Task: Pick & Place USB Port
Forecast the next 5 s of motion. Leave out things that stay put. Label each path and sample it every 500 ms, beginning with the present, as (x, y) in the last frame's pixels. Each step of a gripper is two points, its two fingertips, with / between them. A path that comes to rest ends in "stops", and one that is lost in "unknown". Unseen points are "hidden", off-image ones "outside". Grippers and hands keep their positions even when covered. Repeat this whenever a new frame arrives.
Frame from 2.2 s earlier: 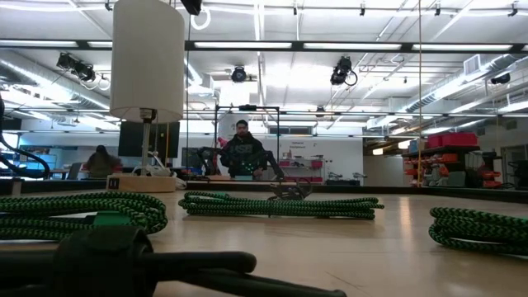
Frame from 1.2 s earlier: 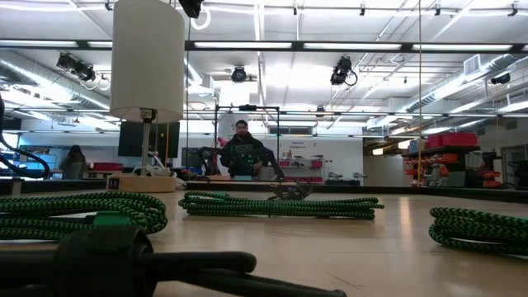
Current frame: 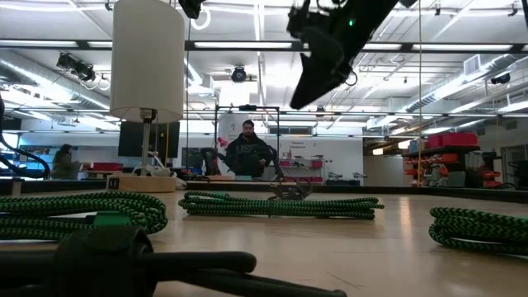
small black cable bundle: (290, 191) (290, 191) (290, 191) (290, 191) (290, 192) (329, 155) (377, 108) (456, 62) hidden hidden hidden
robot's right gripper: (293, 106)/(297, 107) (304, 143)/(308, 142) (304, 158)/(309, 158) (302, 182)/(307, 180) (298, 185)/(303, 185) (298, 179)/(298, 179) (332, 125)/(332, 125) (452, 66)/(452, 66) outside outside outside

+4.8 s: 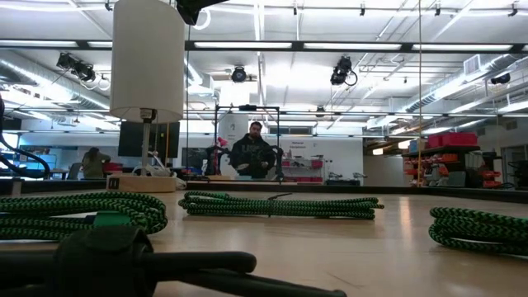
green braided cable bundle: (488, 230) (488, 230) (488, 230) (488, 230) (488, 230) (488, 230) (488, 230) (488, 230) (484, 208) (447, 94) (408, 4)
robot's right gripper: outside outside outside outside outside outside outside outside outside (463, 81)/(463, 81) outside

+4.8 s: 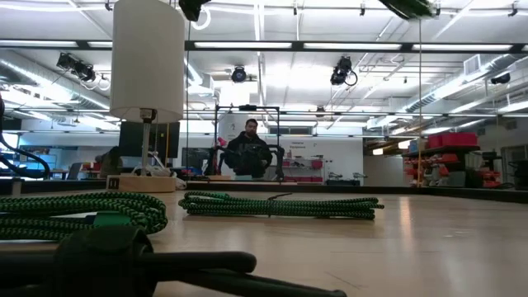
robot's right gripper: outside outside outside outside outside outside outside outside (328, 12)/(332, 16) outside/(322, 1) outside/(320, 5)

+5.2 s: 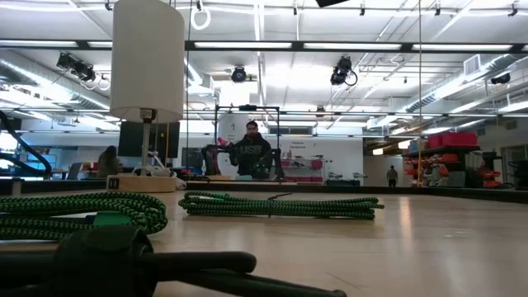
robot's left gripper: outside outside outside outside outside outside (98, 36)/(88, 18) (200, 101)/(194, 93) (251, 140)/(248, 136) (249, 163)/(247, 160) (253, 169)/(247, 164)
robot's right gripper: outside/(320, 5) outside/(319, 5) outside/(319, 5) outside/(319, 5) outside/(319, 8) (311, 27)/(314, 33) (309, 22)/(312, 30) (309, 21)/(312, 29) stops

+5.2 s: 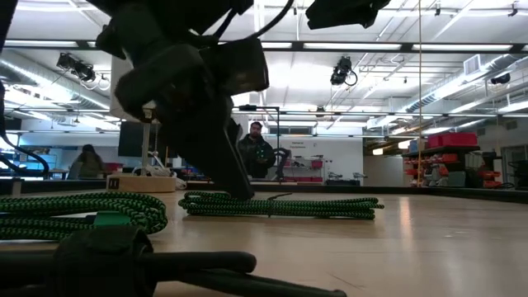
robot's left gripper: (251, 196)/(245, 196) (256, 205)/(252, 207) (253, 215)/(251, 217) (241, 197)/(241, 197) outside outside outside outside outside outside (64, 80)/(46, 63)

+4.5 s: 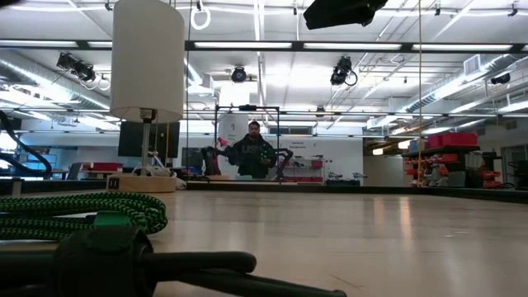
robot's left gripper: outside (64, 80)/(46, 63) (27, 165)/outside (21, 202)/outside (2, 233)/outside outside (55, 68)/(52, 65) outside outside outside outside

